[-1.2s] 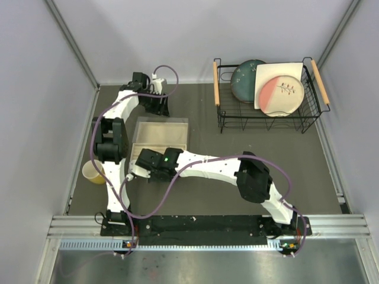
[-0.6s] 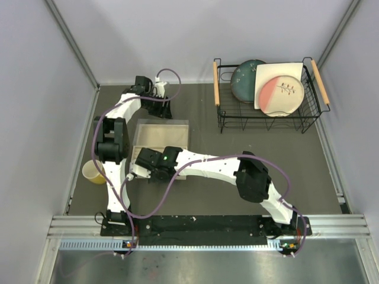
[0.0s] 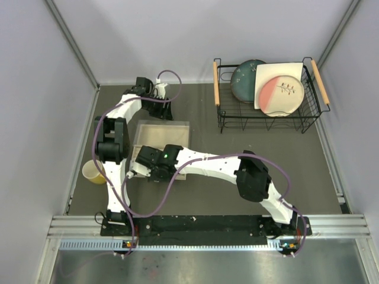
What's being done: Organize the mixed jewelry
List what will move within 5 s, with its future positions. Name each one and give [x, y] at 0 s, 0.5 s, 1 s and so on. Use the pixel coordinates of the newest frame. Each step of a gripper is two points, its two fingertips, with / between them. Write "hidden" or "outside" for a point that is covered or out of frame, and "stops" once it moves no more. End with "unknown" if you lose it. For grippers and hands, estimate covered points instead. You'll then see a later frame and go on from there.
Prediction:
robot's left gripper: [165, 118]/[173, 120] [166, 119]/[173, 121] [167, 119]/[174, 121] [168, 122]/[176, 124] [169, 125]/[176, 127] [170, 125]/[177, 127] [171, 126]/[178, 128] [171, 126]/[178, 128] [172, 126]/[178, 128] [173, 124]/[179, 126] [173, 123]/[179, 125]
robot's right gripper: [167, 176]/[167, 176] [167, 173]/[167, 173] [167, 174]/[167, 174] [166, 176]/[166, 176] [168, 178]/[168, 178] [166, 174]/[166, 174] [167, 169]/[167, 169] [168, 162]/[169, 158] [172, 166]/[173, 159] [169, 176]/[170, 168] [167, 181]/[168, 174]

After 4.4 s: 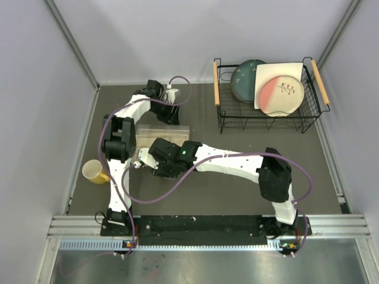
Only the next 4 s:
robot's left gripper: [173, 124]/[179, 126] [173, 122]/[179, 125] [172, 125]/[179, 127] [172, 125]/[178, 127] [172, 122]/[178, 124] [169, 108]/[177, 111] [144, 90]/[159, 93] [138, 116]/[154, 118] [119, 107]/[140, 112]
robot's right gripper: [169, 174]/[170, 166] [168, 181]/[168, 174] [165, 171]/[166, 165] [166, 164]/[167, 158] [171, 158]/[172, 151] [179, 162]/[183, 150] [199, 133]/[212, 116] [244, 99]/[267, 89] [260, 101]/[285, 95]

